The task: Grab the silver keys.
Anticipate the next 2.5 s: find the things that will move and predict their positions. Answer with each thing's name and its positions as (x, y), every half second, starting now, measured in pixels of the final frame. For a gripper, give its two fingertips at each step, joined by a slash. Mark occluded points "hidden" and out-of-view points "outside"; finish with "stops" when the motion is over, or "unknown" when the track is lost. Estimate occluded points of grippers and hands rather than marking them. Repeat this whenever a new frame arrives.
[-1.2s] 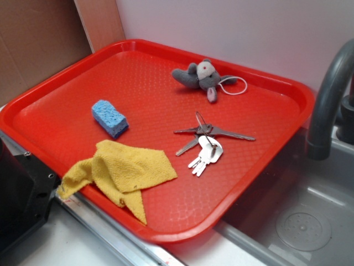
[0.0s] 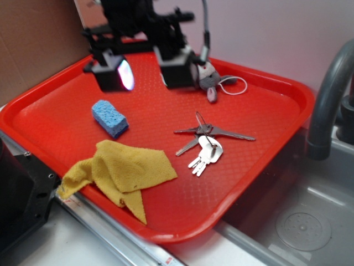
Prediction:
silver keys on a wire ring: (208, 144) (208, 144) (208, 144) (208, 144) (205, 145) (179, 119)
robot's right gripper: (135, 94)/(187, 90) (173, 125)/(223, 123) (174, 126)/(224, 124) (184, 133)/(221, 132) (194, 132)/(209, 132) (175, 104)/(187, 108)

